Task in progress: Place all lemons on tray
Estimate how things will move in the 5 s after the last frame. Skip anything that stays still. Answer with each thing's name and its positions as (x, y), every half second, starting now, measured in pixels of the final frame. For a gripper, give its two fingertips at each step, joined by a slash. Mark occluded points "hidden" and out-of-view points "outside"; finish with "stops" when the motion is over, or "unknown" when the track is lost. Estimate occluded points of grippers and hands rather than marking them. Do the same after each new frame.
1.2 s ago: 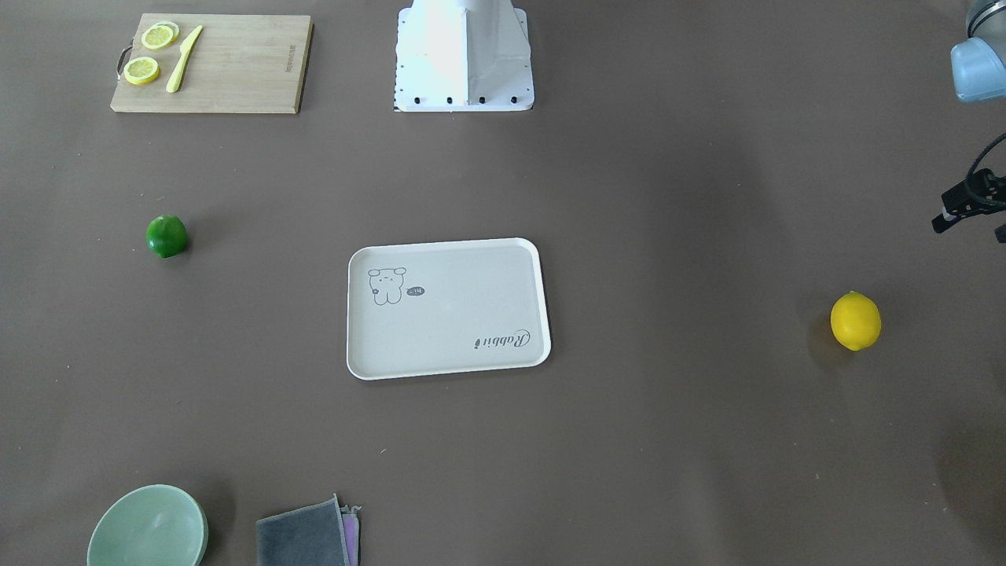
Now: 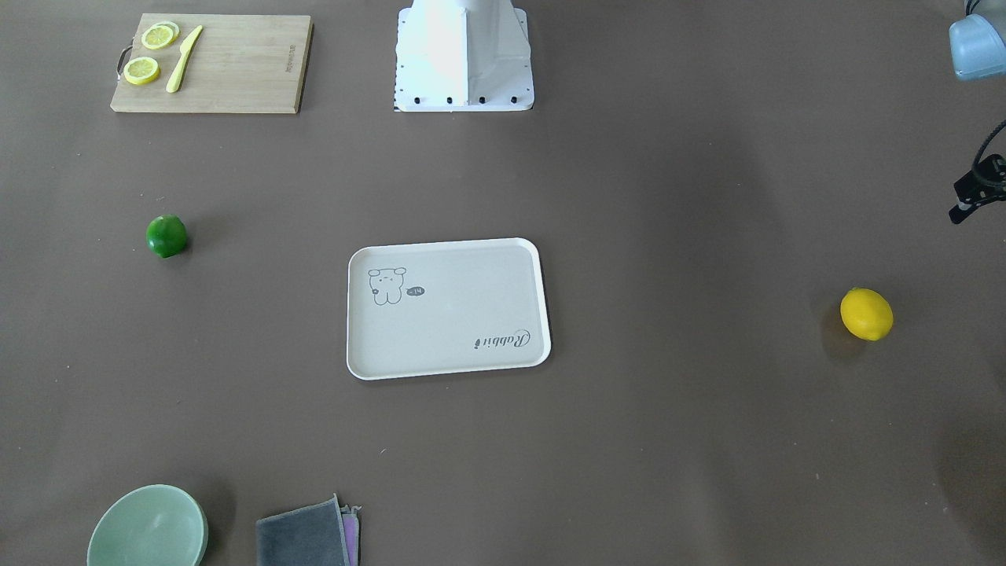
green lime: (167, 236) (167, 236) (167, 236) (167, 236) (167, 236) (167, 236) (167, 236) (167, 236) (167, 237) (200, 242) (265, 247)
robot's left gripper: outside/(956, 219) outside/(949, 219) outside/(950, 219) outside/(949, 220) outside/(947, 227) (1001, 261)/(938, 252) (976, 279)/(915, 271) (953, 300)/(893, 294) (943, 303)/(884, 299) (938, 314)/(881, 311) (929, 314)/(874, 312)
robot's right gripper: outside outside outside outside outside outside (84, 252)/(25, 272) (180, 249)/(126, 265) (187, 232)/(142, 245) (204, 230)/(174, 240) (308, 240)/(277, 249)

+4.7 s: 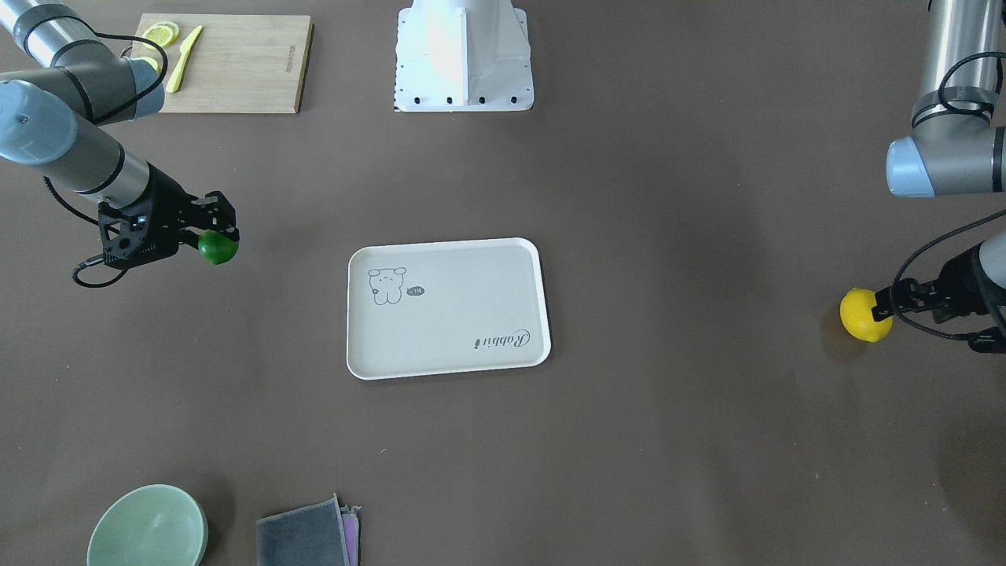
green lime: (217, 244) (294, 249) (367, 256) (404, 264) (407, 273) stops
yellow lemon: (866, 314) (866, 314) (870, 313) (841, 311) (781, 307) (720, 303) (642, 305) (564, 306) (486, 307) stops
robot's left gripper: (934, 317)/(877, 314) (925, 314)/(871, 312) (912, 319)/(861, 317) (897, 316)/(859, 314) (869, 312)/(832, 311) (740, 304)/(703, 307) (583, 285)/(545, 292) (524, 294)/(485, 300) (583, 288)/(527, 292) (789, 290)/(727, 281) (975, 258)/(911, 244)
robot's right gripper: (234, 235)/(205, 245) (346, 242)/(314, 251) (415, 249)/(383, 257) (426, 251)/(395, 258) (431, 254)/(399, 261) (432, 262)/(382, 271) (388, 282)/(330, 290) (312, 287)/(253, 296) (222, 279)/(161, 290) (73, 278)/(5, 291) outside

